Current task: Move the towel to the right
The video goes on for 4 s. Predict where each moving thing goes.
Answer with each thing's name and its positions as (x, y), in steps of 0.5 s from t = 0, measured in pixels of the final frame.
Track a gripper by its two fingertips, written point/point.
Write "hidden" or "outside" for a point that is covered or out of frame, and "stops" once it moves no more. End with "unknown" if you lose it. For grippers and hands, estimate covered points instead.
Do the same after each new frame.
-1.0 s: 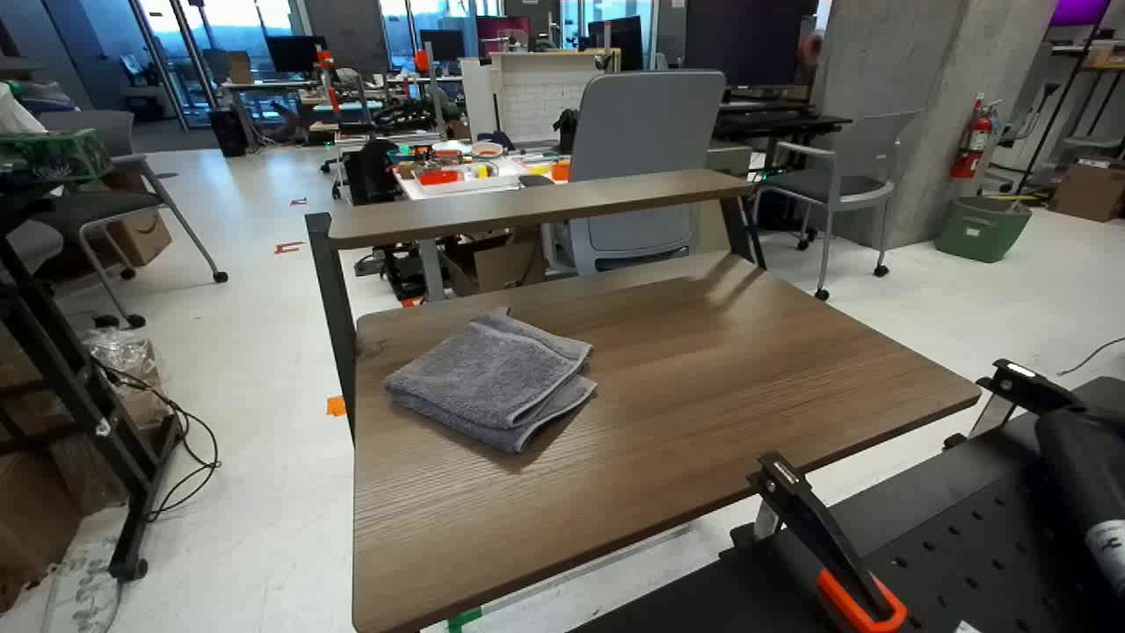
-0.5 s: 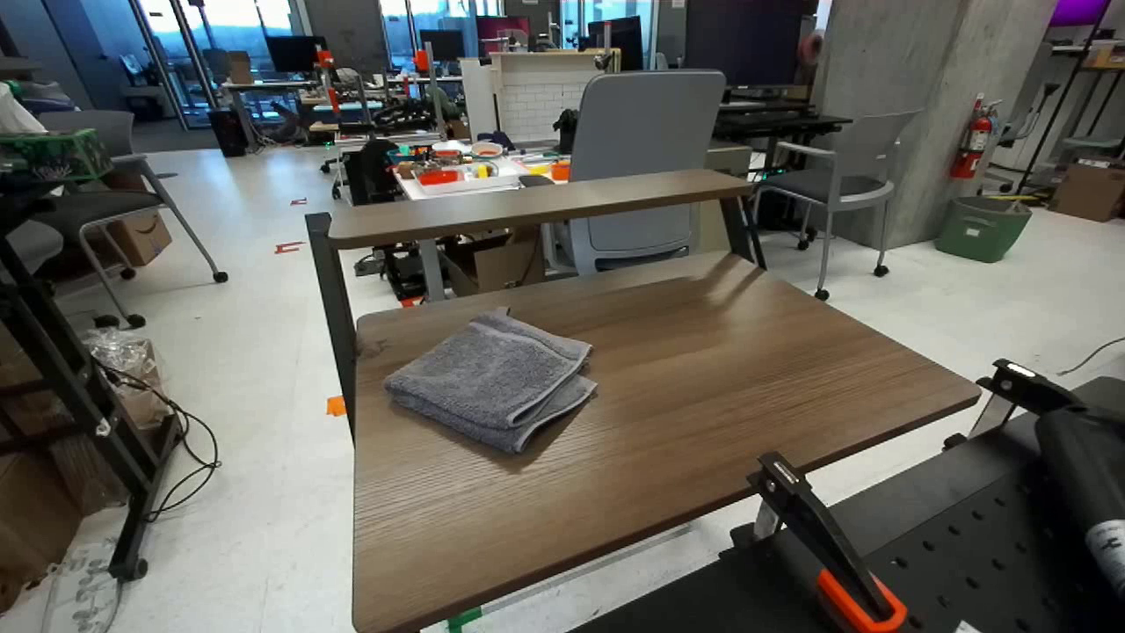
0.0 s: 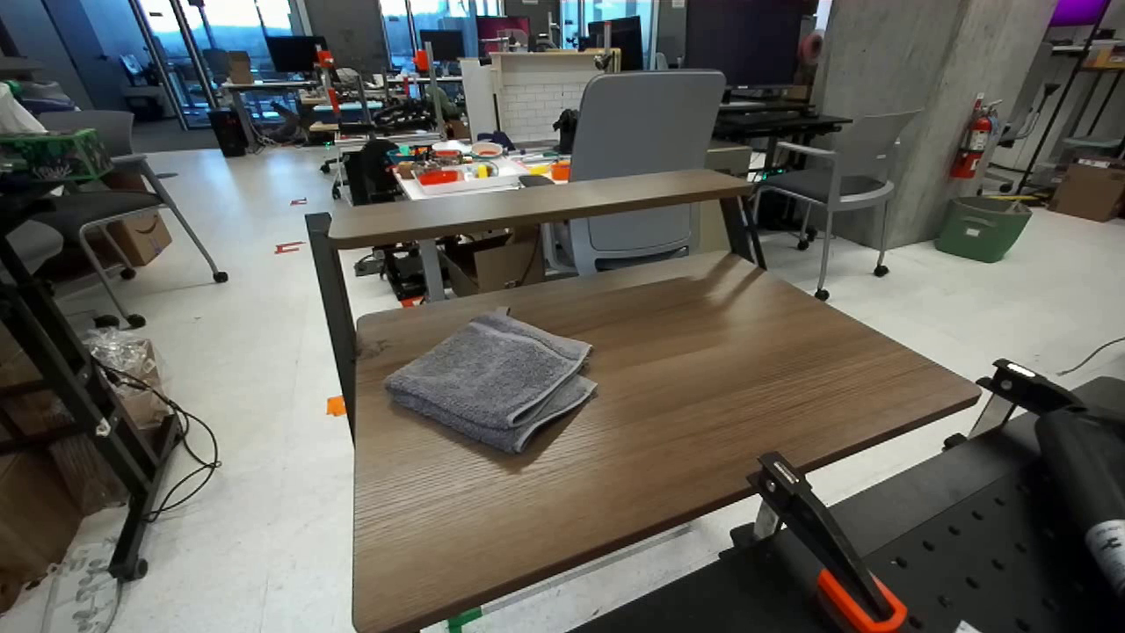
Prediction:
folded gray towel: (492, 380) (492, 380) (492, 380) (492, 380) (492, 380) (492, 380) (492, 380) (502, 376) (562, 361)
gripper: outside outside outside (868, 101)/(721, 123) (695, 239)/(585, 265) (607, 306)/(517, 326) (539, 346)/(454, 362) (534, 363)/(457, 376) (587, 349)/(517, 361)

